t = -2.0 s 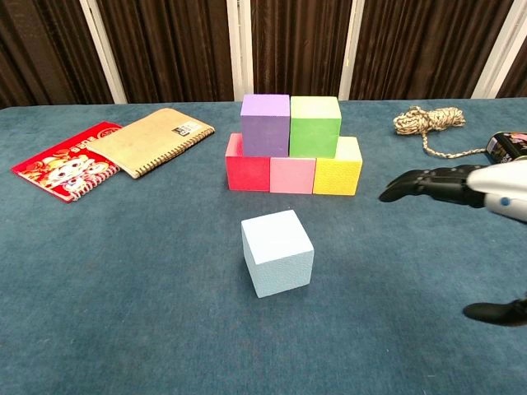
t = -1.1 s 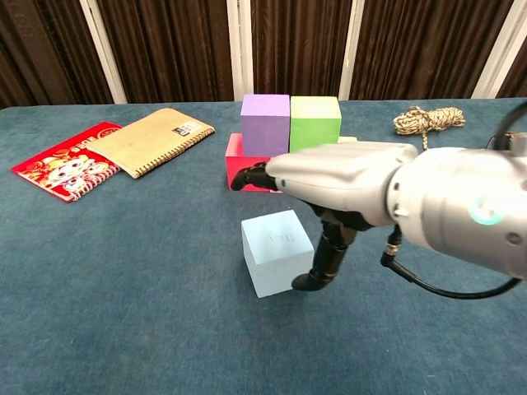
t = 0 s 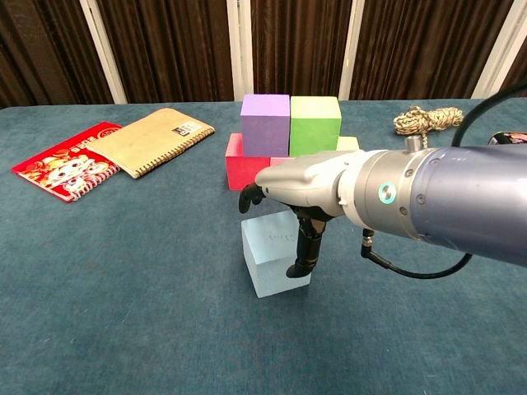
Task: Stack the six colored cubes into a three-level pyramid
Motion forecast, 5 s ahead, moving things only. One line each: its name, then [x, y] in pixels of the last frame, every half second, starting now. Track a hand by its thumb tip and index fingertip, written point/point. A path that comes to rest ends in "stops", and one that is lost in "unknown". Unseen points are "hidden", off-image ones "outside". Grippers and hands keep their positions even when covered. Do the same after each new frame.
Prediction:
light blue cube: [277, 253] [277, 253] [277, 253] [278, 253] [300, 231] [358, 183] [429, 122] [422, 77] [354, 27] [302, 35] [285, 40]
five-fingered robot hand: [288, 274]/[243, 211] [288, 272]/[245, 214] [285, 275]/[248, 226] [283, 272]/[251, 226] [303, 247]/[273, 202] [362, 196]/[331, 149] [432, 132]/[400, 87] [421, 79]/[395, 43] [349, 20]/[333, 0] [298, 30]/[283, 2] [282, 39]/[267, 9]

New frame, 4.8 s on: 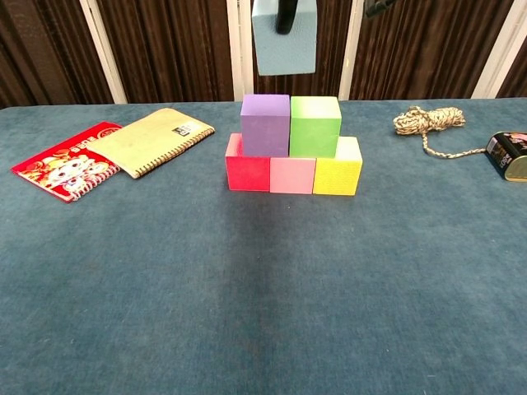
light blue cube: [285, 35] [284, 47] [279, 60] [278, 68] [286, 70] [286, 75] [285, 78] stops
five-fingered robot hand: [282, 33]/[267, 4] [281, 48]/[269, 16] [275, 62]/[264, 30] [275, 70]/[265, 39] [283, 72]/[273, 41] [283, 77]/[272, 46] stops

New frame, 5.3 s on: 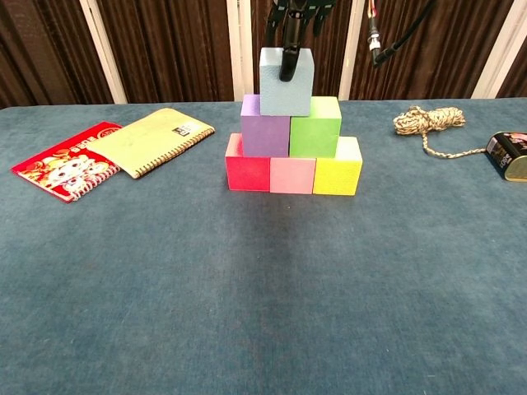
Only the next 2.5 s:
five-fingered robot hand: [285, 81]/[269, 46] [278, 68]/[260, 23] [336, 3]/[317, 0] outside outside outside

